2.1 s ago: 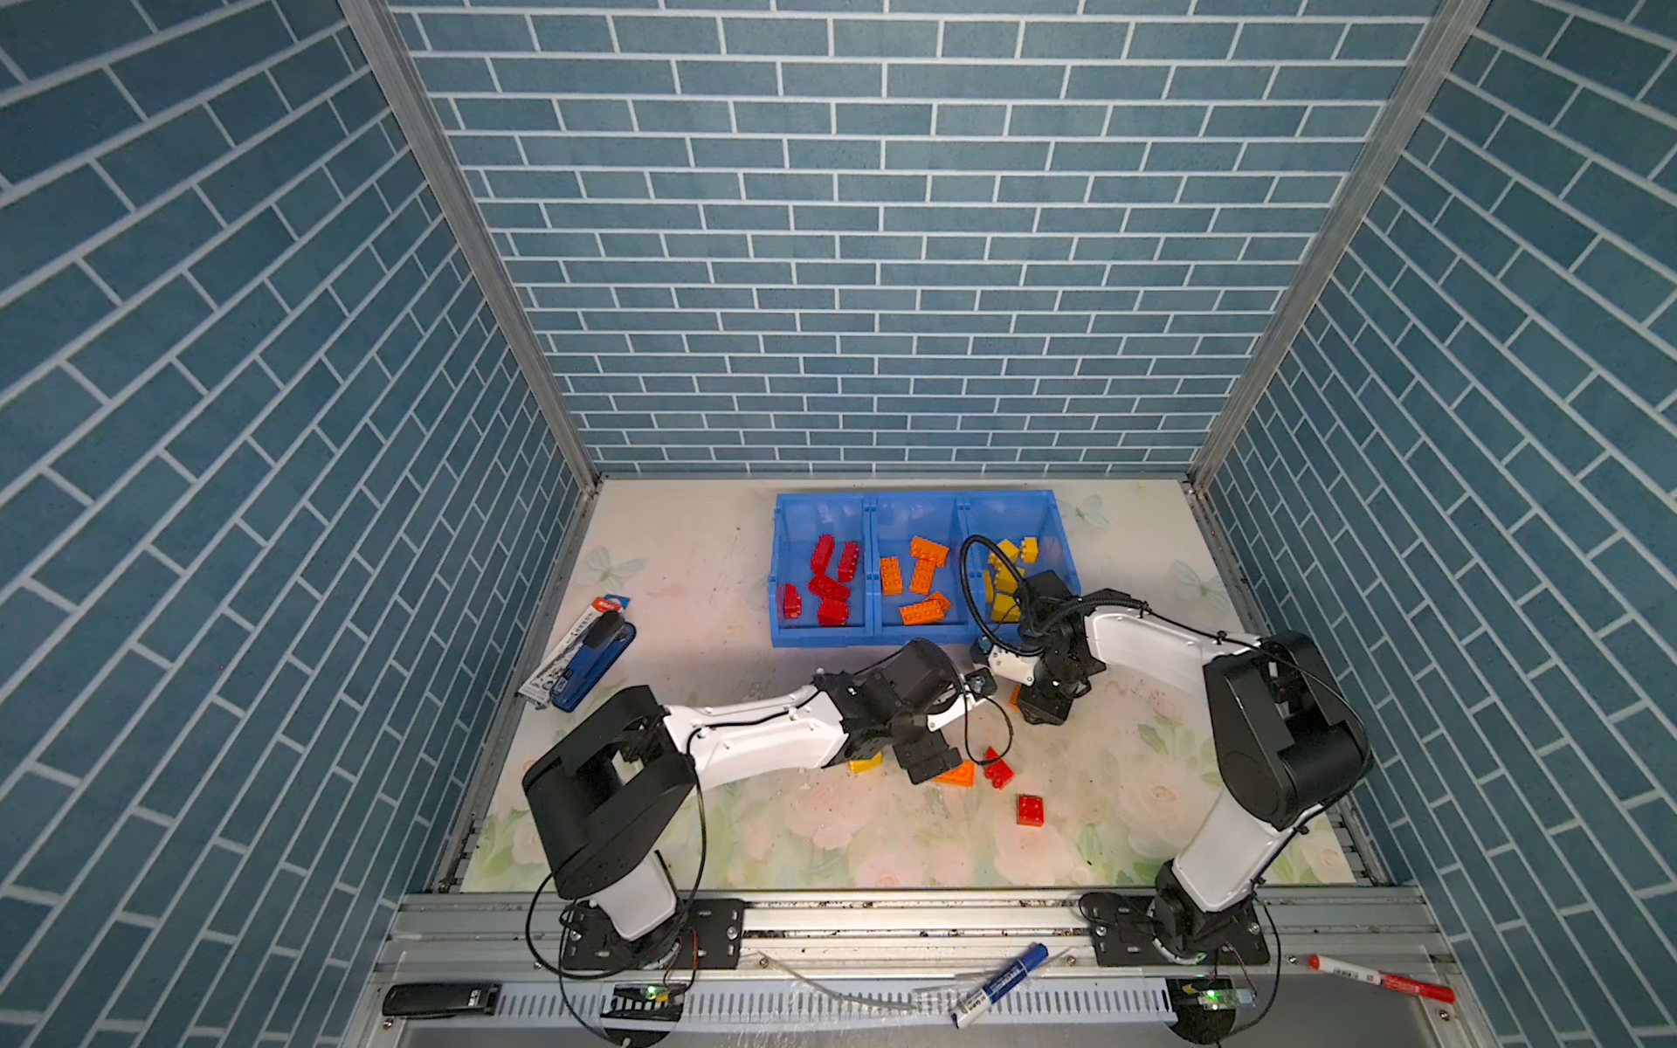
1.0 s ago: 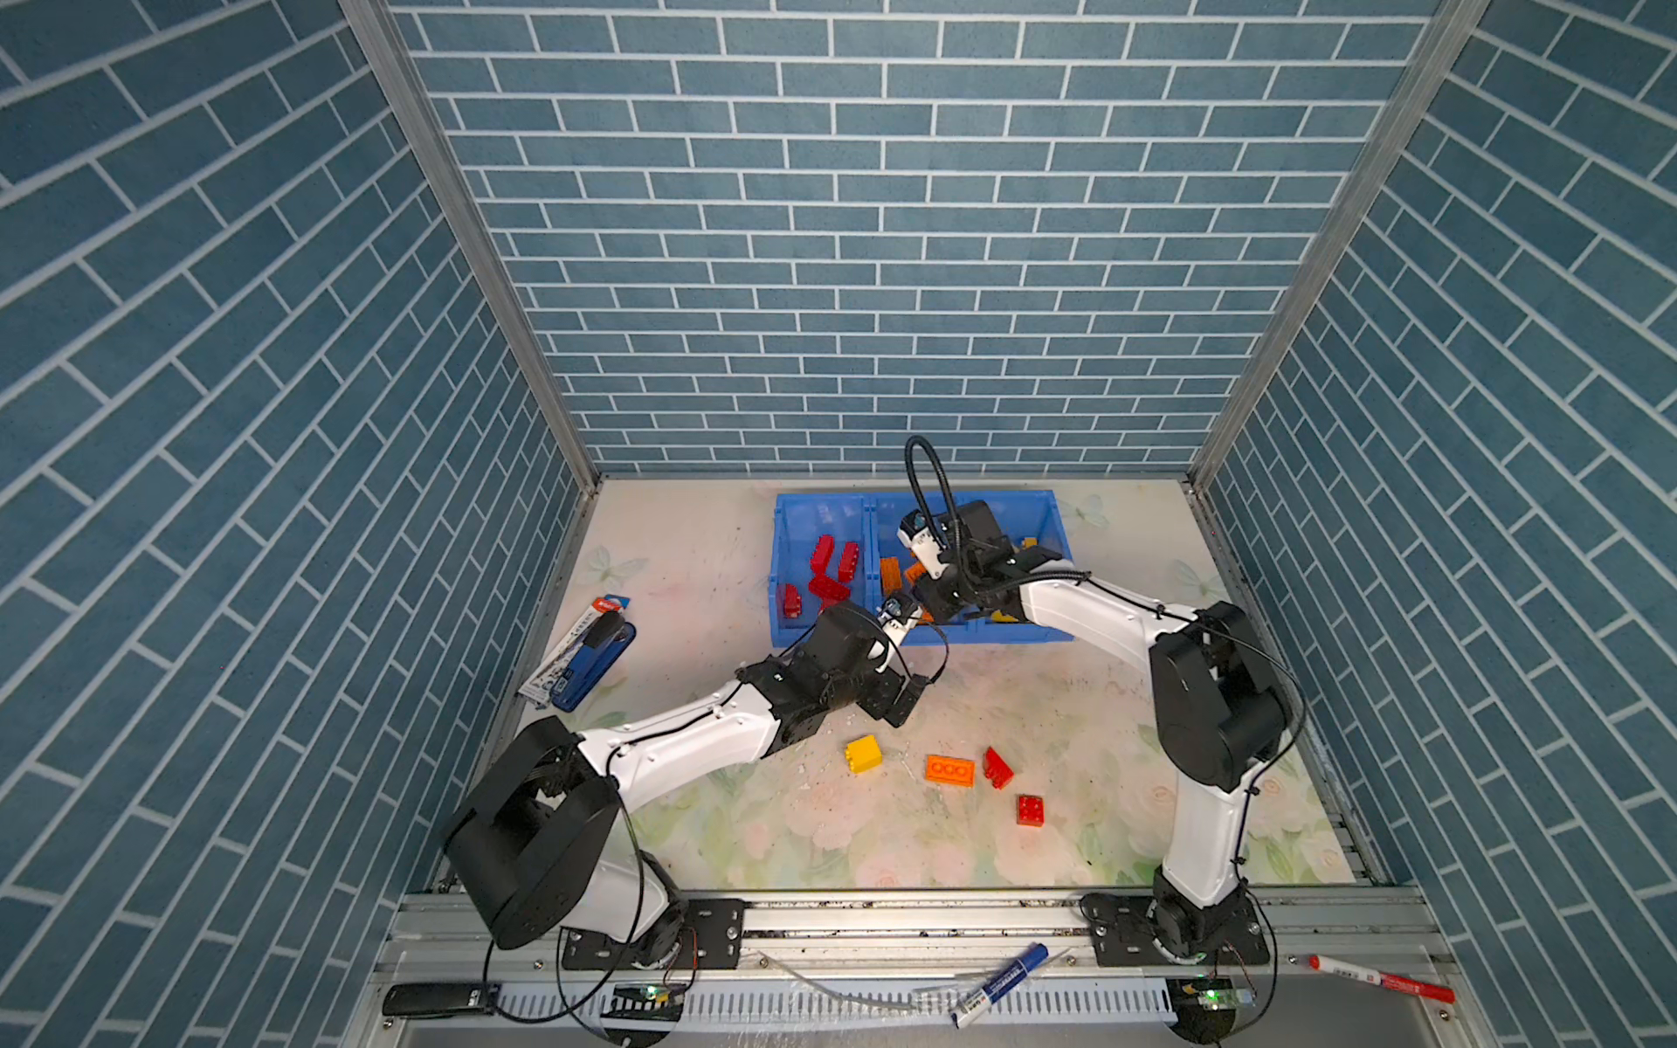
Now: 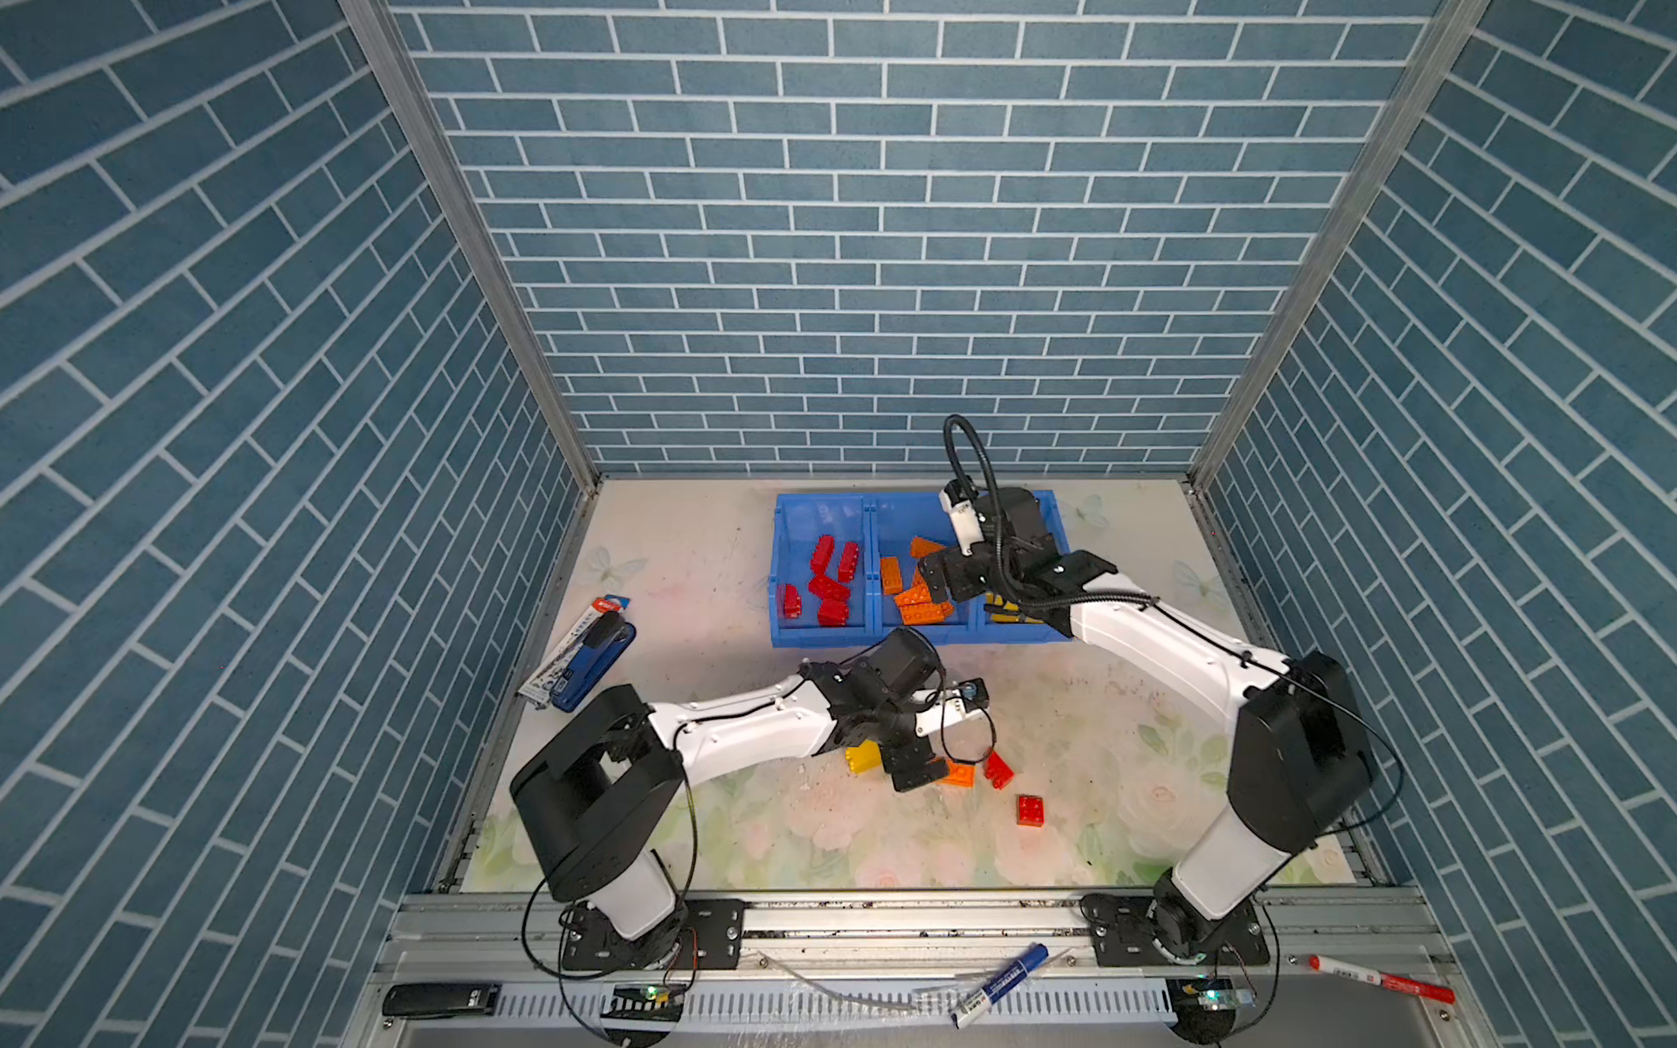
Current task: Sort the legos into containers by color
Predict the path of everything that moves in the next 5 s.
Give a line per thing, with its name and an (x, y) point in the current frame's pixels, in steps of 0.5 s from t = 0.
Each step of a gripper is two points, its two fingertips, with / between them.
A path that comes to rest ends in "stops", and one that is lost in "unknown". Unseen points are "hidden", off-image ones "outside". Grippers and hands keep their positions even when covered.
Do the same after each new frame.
long orange lego brick: (949, 770) (949, 770) (950, 770) (954, 760) (955, 675) (943, 569) hidden (943, 582) stops
left gripper: (943, 768)/(904, 786) (954, 779)/(913, 789) (958, 770)/(926, 782) (956, 752)/(941, 774) (949, 671)/(944, 696) (935, 572)/(949, 590) (931, 562)/(951, 576) (935, 558)/(944, 590) (897, 577)/(897, 614) (796, 603)/(796, 638) (736, 629)/(731, 665)
right gripper: (933, 597)/(925, 561) (976, 609)/(973, 572) (985, 608)/(983, 569) (986, 608)/(984, 568) (993, 613)/(993, 571) (1011, 652)/(1010, 613) (1004, 704)/(996, 665) (991, 733)/(978, 694) (969, 734)/(952, 696) (906, 773)/(886, 741) (865, 773)/(867, 741)

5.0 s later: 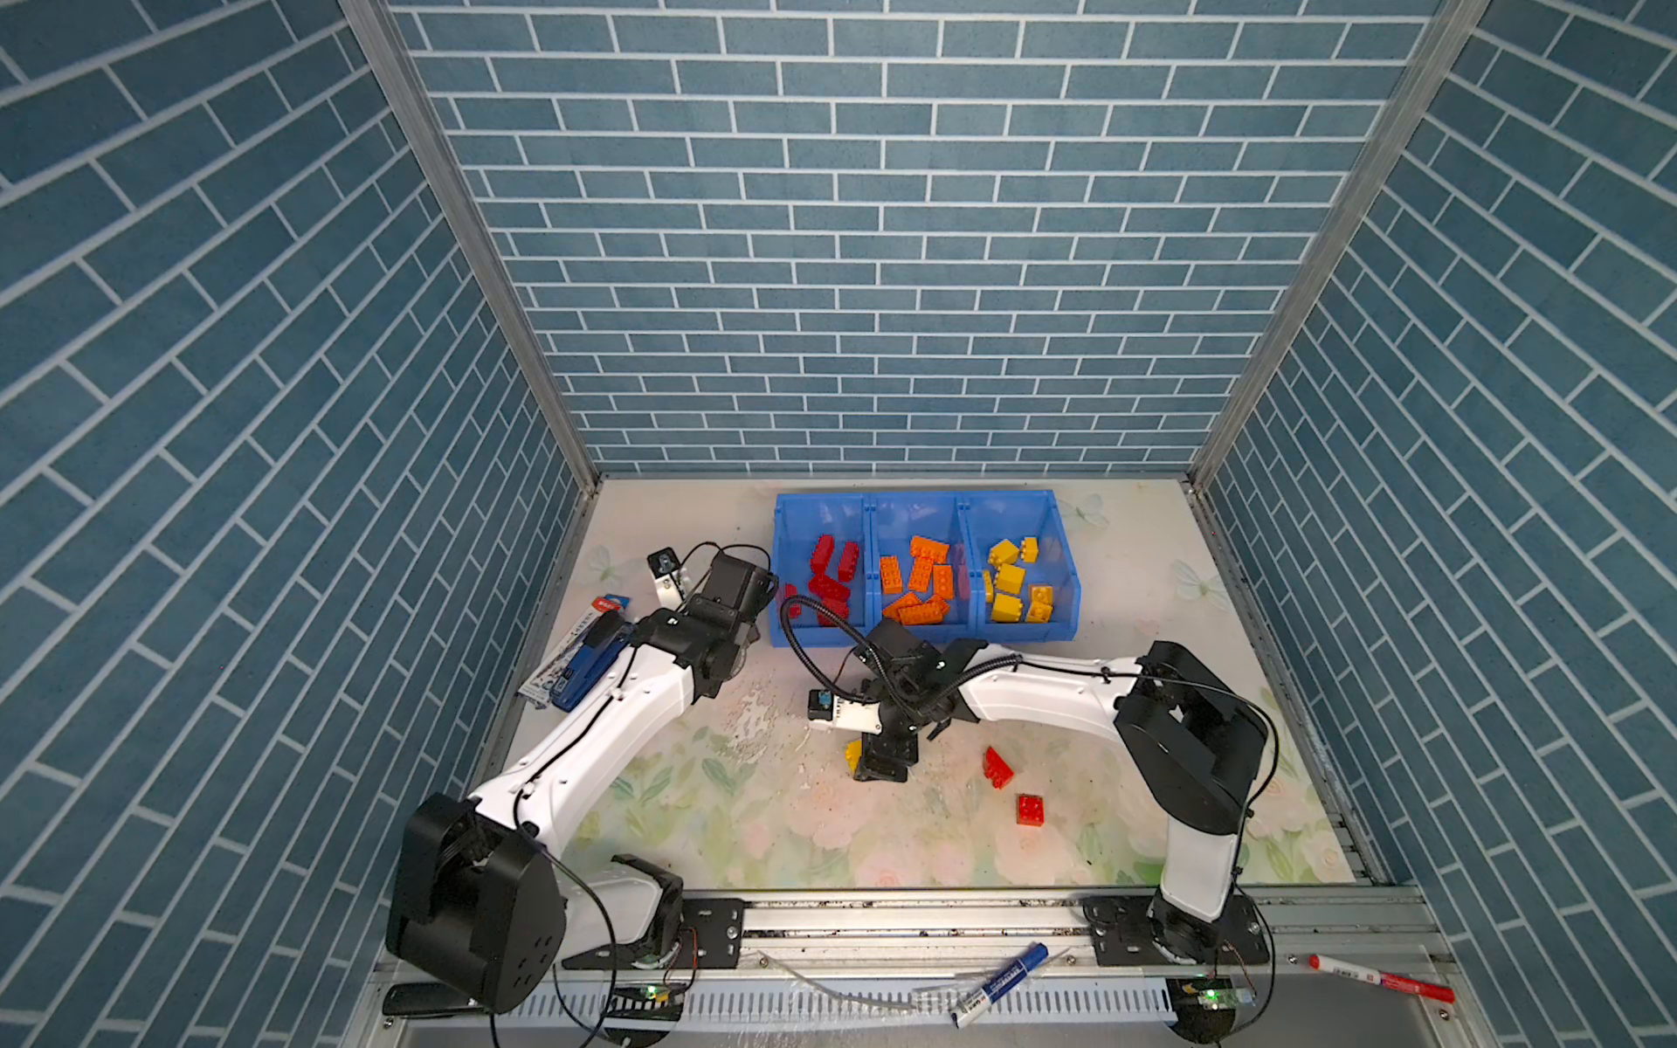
yellow lego brick: (862, 755) (865, 735) (869, 699) hidden hidden hidden (1011, 550) stops
left gripper: (736, 629)/(731, 665) (749, 626)/(741, 662) (769, 611)/(761, 645) (802, 608)/(794, 643) (838, 609)/(830, 645) (873, 610)/(865, 647) (873, 610)/(865, 647) (873, 610)/(865, 647) (876, 607)/(868, 644) (874, 605)/(867, 642) (857, 605)/(849, 642)
right gripper: (865, 773)/(867, 741) (865, 751)/(870, 723) (871, 715)/(879, 688) (918, 650)/(925, 622) (953, 616)/(956, 585) (988, 581)/(986, 547) (988, 594)/(985, 555) (981, 707)/(966, 670) (982, 778)/(964, 741) (991, 790)/(978, 757) (978, 764)/(970, 738)

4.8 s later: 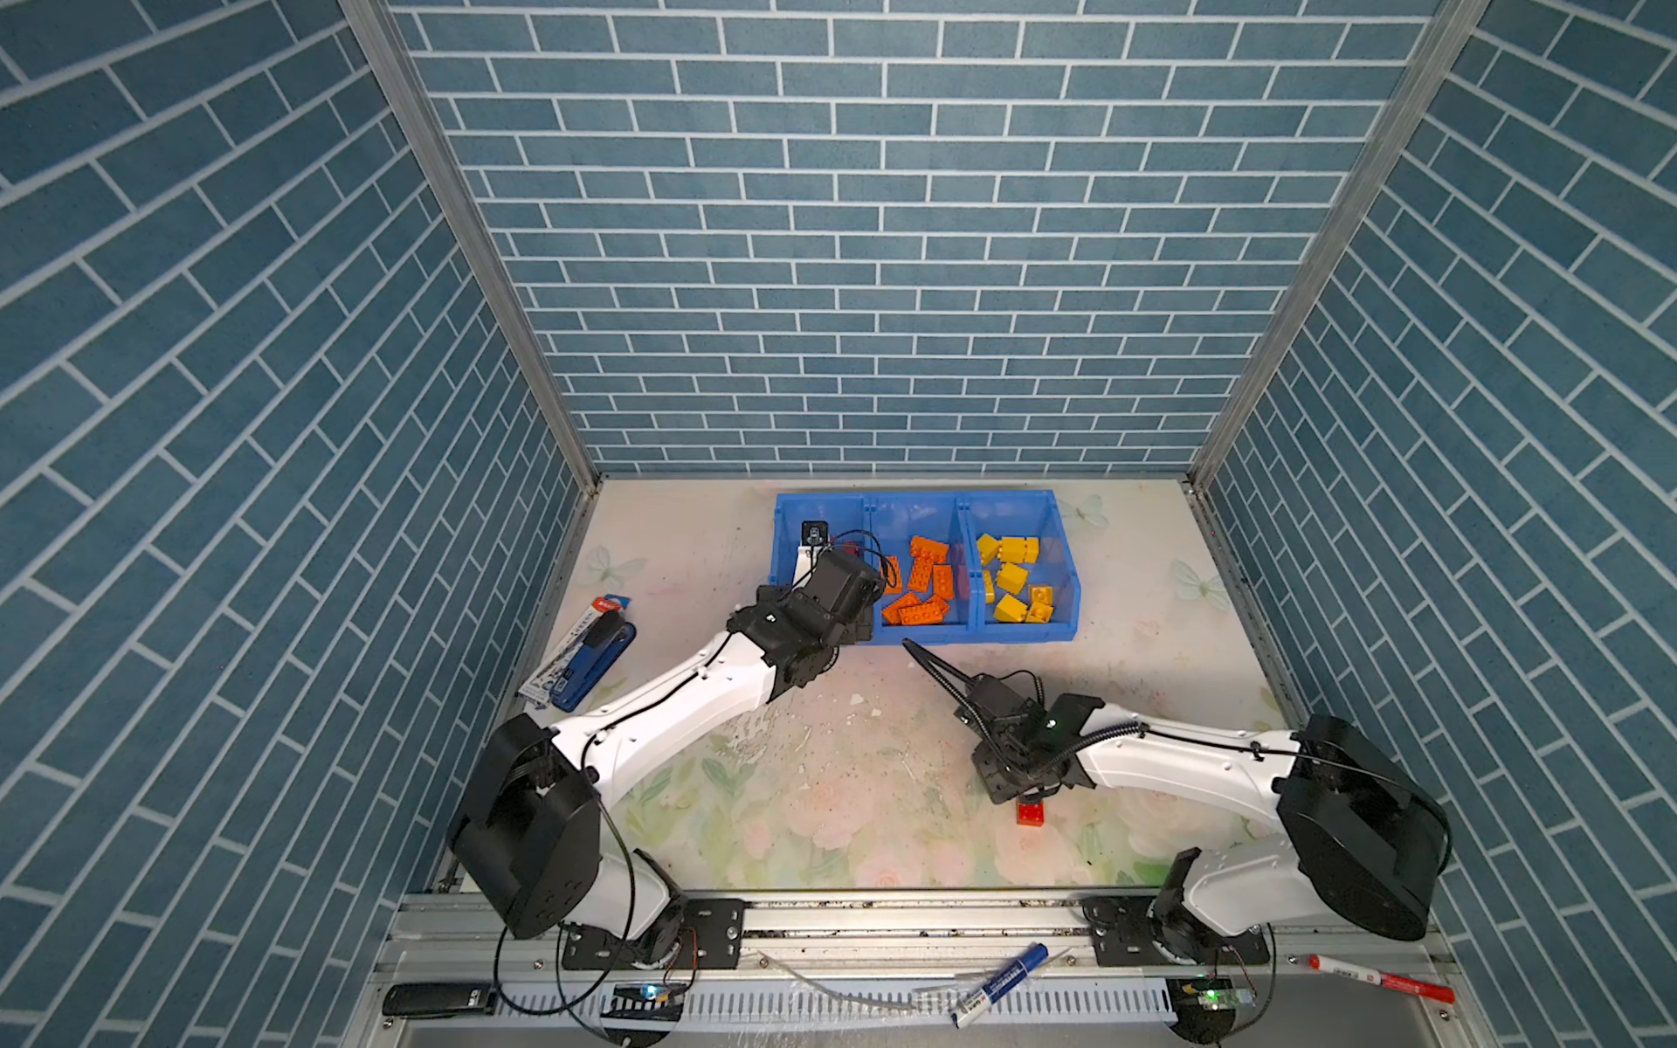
sloped red lego brick: hidden (946, 702) (852, 616) (810, 583) (802, 574) (802, 574) (802, 574) (802, 574) hidden hidden (802, 574)
square red lego brick: (1030, 810) (1030, 810) (1030, 810) (1030, 810) (1030, 810) (1030, 810) hidden hidden hidden hidden (854, 582)
left gripper: (867, 605)/(859, 642) (836, 605)/(828, 642) (791, 616)/(781, 650) (793, 622)/(783, 656) (825, 626)/(823, 660) (905, 668)/(881, 702) (929, 672)/(899, 706) (931, 663)/(901, 699) (905, 641)/(887, 681) (848, 616)/(841, 658) (776, 614)/(768, 652)
right gripper: (993, 783)/(985, 757) (949, 726)/(941, 700) (857, 639)/(846, 616) (828, 587)/(814, 557) (894, 648)/(874, 614) (981, 756)/(973, 713) (1014, 811)/(1009, 769) (1023, 825)/(1020, 792) (1009, 793)/(1005, 766) (949, 712)/(943, 687) (862, 603)/(853, 579)

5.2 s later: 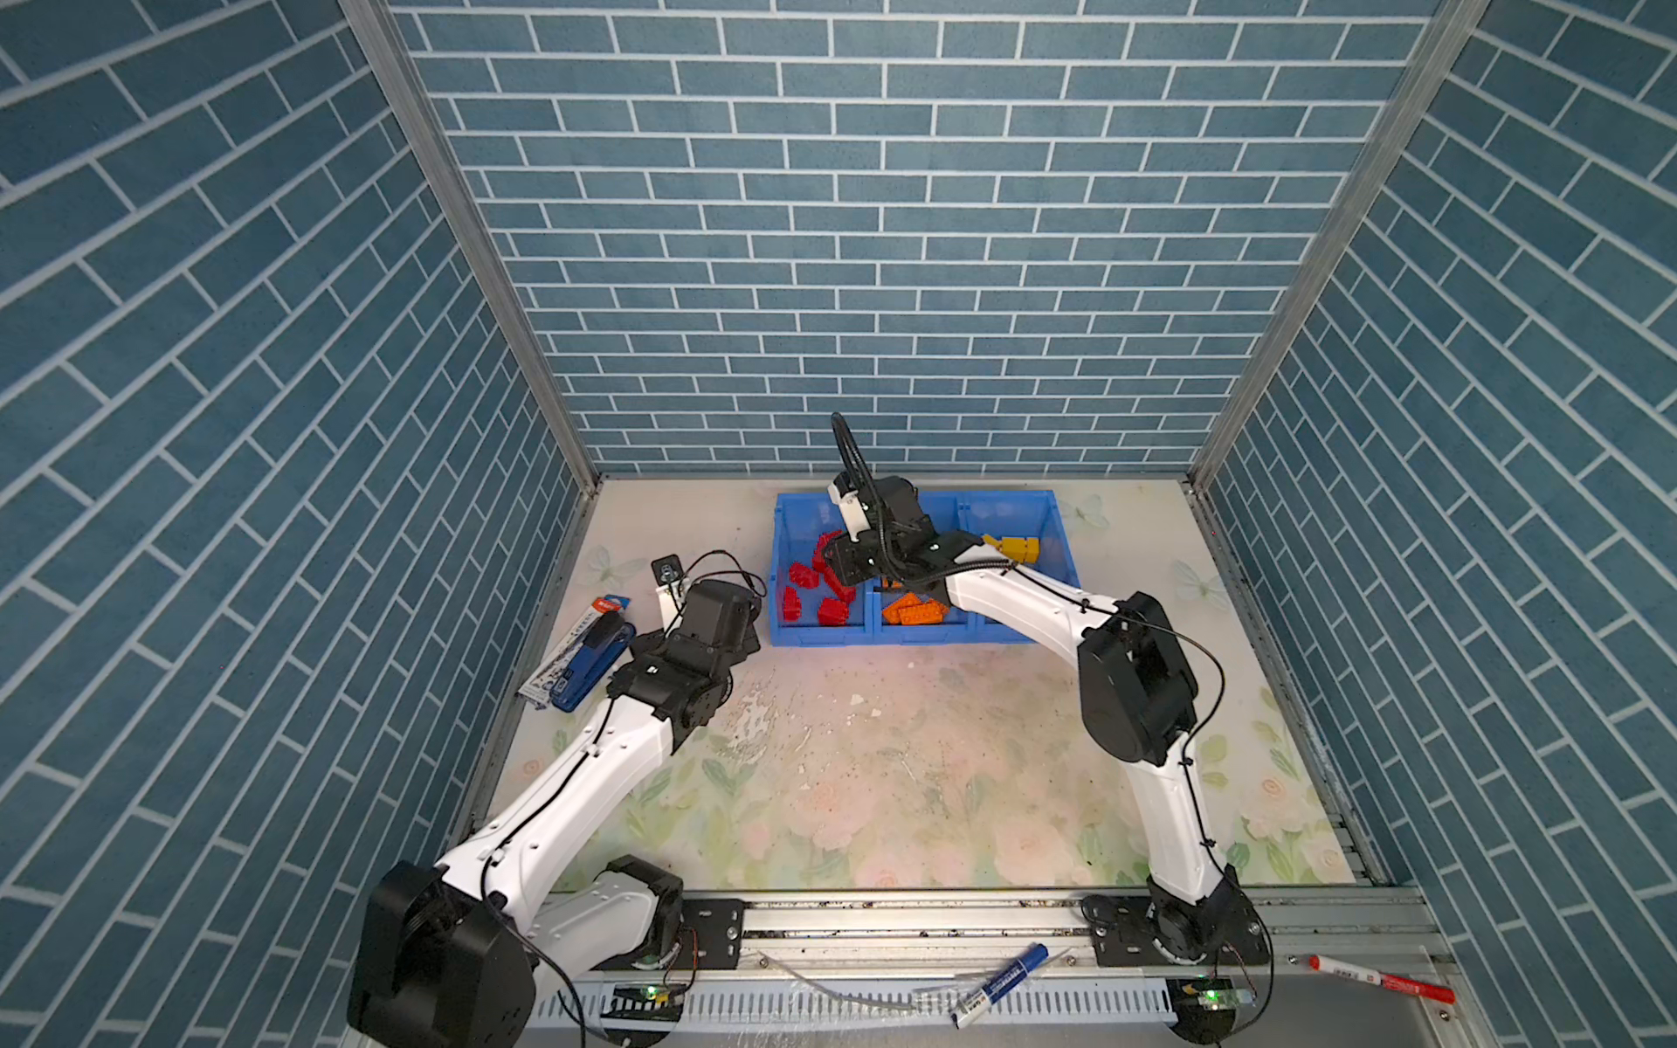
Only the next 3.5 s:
square red lego brick: (831, 548) (812, 603) stops
left gripper: (752, 621)/(742, 658) (718, 647)/(708, 684) (687, 639)/(658, 650) (718, 650)/(687, 655) stops
right gripper: (841, 569)/(831, 545) (883, 597)/(867, 563) (1090, 637)/(1087, 595) (1119, 668)/(1129, 629) (1110, 664)/(1118, 624) stops

